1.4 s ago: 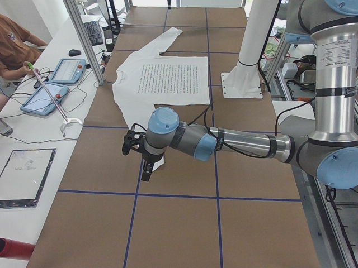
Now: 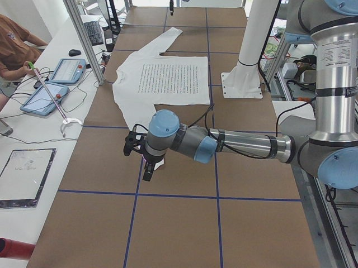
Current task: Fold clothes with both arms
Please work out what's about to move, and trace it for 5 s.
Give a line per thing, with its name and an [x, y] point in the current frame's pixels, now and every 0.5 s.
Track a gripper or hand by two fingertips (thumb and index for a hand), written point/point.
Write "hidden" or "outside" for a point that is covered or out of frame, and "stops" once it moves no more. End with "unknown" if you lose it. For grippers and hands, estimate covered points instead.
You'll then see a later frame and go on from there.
robot's right gripper: [172, 15]/[172, 13] [169, 20]/[172, 17] [170, 26]/[172, 23] [171, 28]/[173, 24] [172, 30]/[174, 26] [172, 31]/[174, 28] [172, 30]/[172, 30] [168, 28]/[168, 28] [160, 32]/[160, 32] [150, 44]/[150, 44] [144, 67]/[144, 67]

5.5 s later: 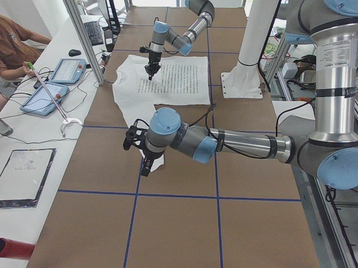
hand on the left: [31, 66]/[34, 73] outside outside outside outside [43, 51]/[45, 53] [44, 49]/[47, 50] [46, 46]/[48, 47] [38, 54]/[40, 56] [28, 64]/[31, 67] [21, 72]/[24, 75]
hand on the right: outside outside outside outside outside [49, 38]/[53, 36] [46, 38]/[51, 37] [44, 38]/[49, 39] [44, 41]/[48, 41] [44, 44]/[48, 44] [45, 47]/[47, 47]
robot's left gripper: [144, 172]/[150, 153] [144, 171]/[150, 152] [143, 170]/[150, 151] [143, 170]/[150, 151] [143, 170]/[150, 151] [144, 168]/[151, 149] [149, 162]/[155, 144] [149, 166]/[154, 150] [151, 167]/[153, 152] [156, 167]/[157, 157] [157, 167]/[158, 159]
robot's right gripper: [150, 80]/[150, 80] [151, 82]/[151, 82] [150, 83]/[150, 83] [148, 82]/[148, 82] [141, 83]/[144, 83] [138, 84]/[144, 85] [138, 74]/[149, 76] [146, 58]/[156, 60] [152, 47]/[161, 48] stops

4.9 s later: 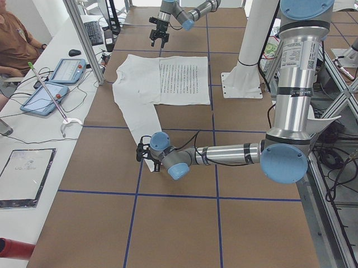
white printed long-sleeve shirt: [157, 92] [157, 92] [157, 91] [157, 90] [157, 88] [159, 83] [160, 79] stops
robot's left gripper: [157, 168]/[158, 158] [157, 168]/[158, 160] [158, 166]/[159, 162] [158, 150]/[158, 150] [154, 103]/[154, 103] [150, 59]/[150, 59] [148, 43]/[148, 43] [155, 44]/[155, 44] [158, 45]/[158, 45] [165, 47]/[165, 47] [162, 44]/[162, 44]
robot's right gripper: [152, 47]/[161, 48] [152, 47]/[161, 48] [152, 47]/[161, 48] [152, 47]/[161, 48] [151, 43]/[160, 45] [153, 40]/[162, 41] [155, 40]/[164, 41] [157, 36]/[165, 37] [158, 31]/[166, 32] stops

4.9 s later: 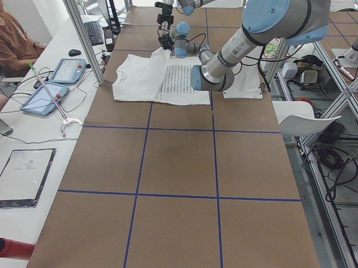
robot's left gripper: [163, 46]/[163, 45] [158, 44]/[158, 44] [157, 45]/[155, 41] [158, 43]/[155, 35] [159, 54]/[157, 46] [162, 58]/[161, 49] [163, 59]/[161, 51] [162, 61]/[161, 52] stops
robot's right gripper: [160, 30]/[168, 30] [160, 30]/[168, 30] [161, 30]/[169, 30] [163, 33]/[171, 33] [178, 47]/[185, 46] [193, 55]/[199, 53] [199, 56]/[205, 54] [201, 57]/[207, 55] [203, 58]/[207, 56] [204, 58]/[207, 57] [206, 58]/[207, 58]

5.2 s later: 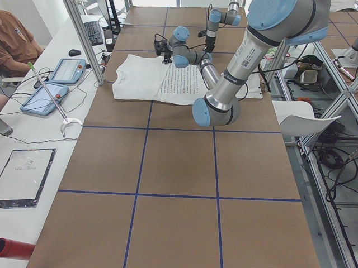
white printed long-sleeve shirt: [161, 79] [161, 79] [162, 79] [162, 79] [162, 79] [162, 79] [166, 80] [170, 80] [170, 81] [165, 81] [161, 81]
robot's left gripper: [163, 63]/[161, 54] [175, 76]/[172, 68] [199, 91]/[196, 84] [208, 103]/[205, 97] [209, 105]/[206, 100] [208, 103]/[208, 102] [211, 99]/[211, 99] [221, 100]/[221, 100] [224, 94]/[224, 94] [204, 82]/[204, 82] [178, 82]/[178, 82]
robot's right gripper: [207, 58]/[207, 58] [207, 57]/[207, 56] [207, 56]/[208, 56] [207, 56]/[208, 56] [207, 56]/[207, 56] [207, 56]/[208, 55] [208, 55]/[209, 54] [213, 53]/[214, 53] [214, 51]/[214, 51] [201, 44]/[201, 43] [184, 45]/[184, 45]

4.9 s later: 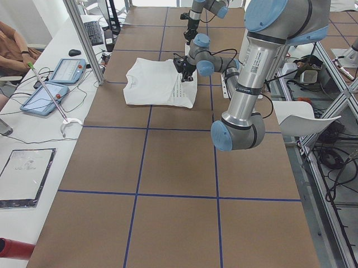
white printed long-sleeve shirt: [162, 81] [158, 81] [154, 81] [152, 81] stops
hand on the left: [28, 66]/[29, 69] [22, 65]/[24, 69] [17, 64]/[20, 68] [15, 63]/[17, 67] [16, 63]/[19, 67] [21, 65]/[24, 68] [24, 66]/[26, 69] [26, 66]/[28, 69] stops
hand on the right: [27, 64]/[32, 66] [19, 63]/[25, 66] [13, 62]/[19, 66] [10, 60]/[15, 65] [11, 60]/[17, 65] [16, 61]/[22, 66] [20, 62]/[26, 66] [23, 62]/[29, 66] [26, 63]/[32, 66] stops
robot's left gripper: [183, 81]/[183, 81] [160, 89]/[160, 89] [147, 92]/[147, 92] [138, 96]/[138, 95] [132, 99]/[132, 99] [131, 101]/[131, 101] [131, 103]/[131, 101] stops
robot's right gripper: [188, 45]/[188, 45] [170, 47]/[170, 47] [157, 48]/[158, 48] [147, 53]/[148, 53] [141, 53]/[142, 53] [143, 56]/[143, 56] [144, 57]/[145, 57] [140, 54]/[147, 50] [151, 52]/[159, 49] [163, 58]/[172, 56] [169, 59]/[177, 57]

